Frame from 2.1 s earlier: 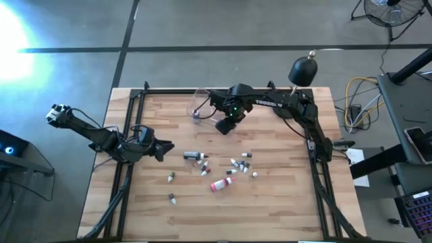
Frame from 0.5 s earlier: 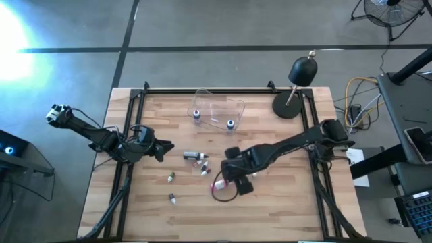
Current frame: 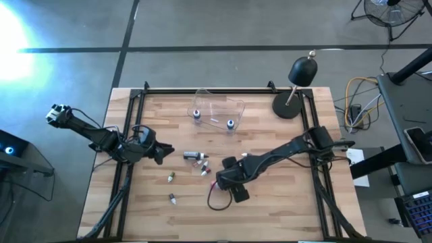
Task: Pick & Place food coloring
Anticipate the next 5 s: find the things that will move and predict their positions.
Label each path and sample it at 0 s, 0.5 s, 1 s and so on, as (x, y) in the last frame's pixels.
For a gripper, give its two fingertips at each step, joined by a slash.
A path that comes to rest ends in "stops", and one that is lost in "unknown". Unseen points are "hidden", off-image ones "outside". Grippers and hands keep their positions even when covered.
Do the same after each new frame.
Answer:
large pink food coloring bottle: (222, 184) (223, 184) (234, 178) (265, 179) (295, 197) (299, 202) (294, 202) (291, 201) (291, 201) hidden hidden
robot's right gripper: (230, 187)/(228, 179) (230, 187)/(229, 180) (239, 179)/(238, 175) (279, 193)/(282, 190) (301, 201)/(305, 197) (300, 206)/(303, 202) (294, 206)/(300, 200) (280, 200)/(286, 190) (271, 179)/(282, 176) (289, 193)/(301, 193) (286, 203)/(298, 200)

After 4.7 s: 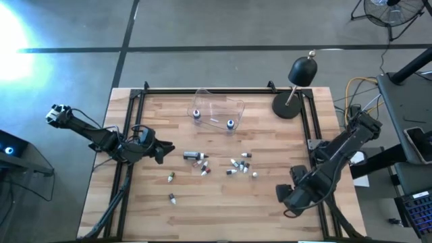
large pink food coloring bottle: hidden hidden hidden hidden hidden (257, 135) (238, 103) hidden hidden (234, 117) (234, 117)
robot's right gripper: (291, 196)/(303, 195) (289, 202)/(300, 200) (287, 204)/(298, 202) (289, 203)/(297, 201) (284, 196)/(288, 194) (261, 138)/(266, 135) (242, 105)/(246, 103) (234, 105)/(238, 103) (232, 116)/(236, 113) (234, 117)/(238, 115) (232, 115)/(238, 111)

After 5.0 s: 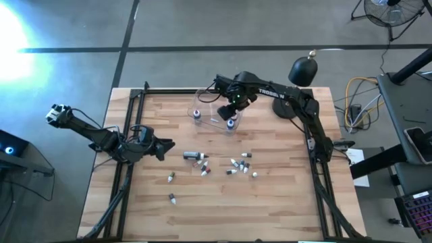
robot's left gripper: (172, 141)/(174, 142) (172, 141)/(174, 142) (173, 142)/(176, 144) (174, 143)/(176, 144) (175, 144)/(178, 147) (175, 154)/(178, 156) (178, 155)/(181, 156) (182, 154)/(185, 155) (187, 155)/(190, 156) (189, 155)/(192, 157) (191, 155)/(194, 156)
robot's right gripper: (232, 115)/(238, 111) (229, 110)/(233, 104) (226, 133)/(229, 125) (198, 148)/(200, 140) (203, 155)/(204, 148) (204, 157)/(206, 151) (205, 160)/(206, 154) (204, 159)/(205, 152) (201, 158)/(203, 152) (203, 160)/(204, 152) (206, 158)/(207, 154)

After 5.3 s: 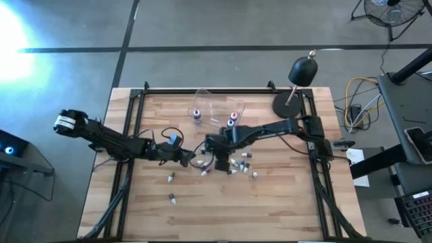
large black food coloring bottle: (212, 151) hidden (276, 169) (288, 180) (284, 179) (286, 177) (286, 177) (286, 177) (284, 173) (272, 156) (259, 138)
robot's right gripper: (218, 155)/(219, 150) (258, 164)/(260, 160) (277, 174)/(280, 170) (289, 183)/(293, 179) (284, 183)/(288, 177) (279, 179)/(285, 171) (282, 176)/(291, 170) (284, 179)/(295, 177) (285, 179)/(296, 177) (286, 178)/(292, 176) (275, 165)/(279, 164)

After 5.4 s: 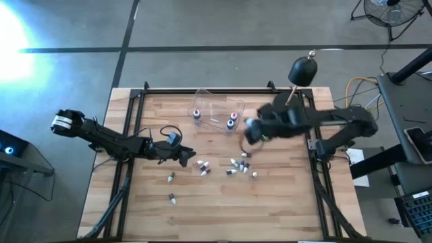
large black food coloring bottle: (250, 124) hidden hidden (236, 111) (236, 111) (236, 111) hidden (236, 111) stops
robot's left gripper: (194, 150)/(196, 152) (192, 153)/(195, 155) (189, 154)/(192, 156) (188, 154)/(191, 157) (188, 154)/(191, 156) (187, 156)/(190, 159) (192, 153)/(194, 159) (198, 161)/(199, 166) (199, 160)/(200, 164) (206, 132)/(207, 133) (207, 97)/(211, 100)
robot's right gripper: (256, 126)/(260, 124) (240, 100)/(244, 97) (232, 106)/(236, 103) (235, 109)/(238, 108) (233, 111)/(240, 108) (233, 104)/(241, 99) (239, 122)/(246, 114) (254, 142)/(262, 135) (260, 144)/(267, 139) (265, 136)/(270, 133) (264, 136)/(268, 134)

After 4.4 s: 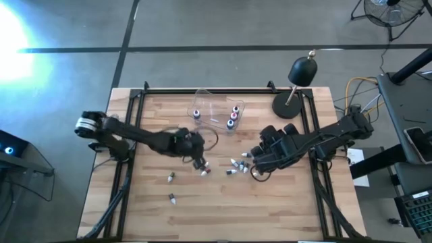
small white-capped food coloring bottle: (254, 175) (254, 175) hidden hidden (254, 175) (254, 175) hidden hidden hidden (233, 153) (221, 103)
robot's left gripper: (202, 145)/(203, 146) (208, 95)/(212, 98) (182, 131)/(184, 137) (169, 160)/(172, 164) (171, 159)/(175, 163) (173, 157)/(176, 161) stops
robot's right gripper: (264, 138)/(270, 134) (264, 135)/(268, 132) (262, 143)/(266, 140) (258, 172)/(260, 167) (259, 186)/(261, 178) (257, 182)/(260, 171) (253, 180)/(256, 171) (252, 178)/(254, 170) (252, 175)/(254, 172) (228, 150)/(230, 148) (217, 104)/(220, 100)

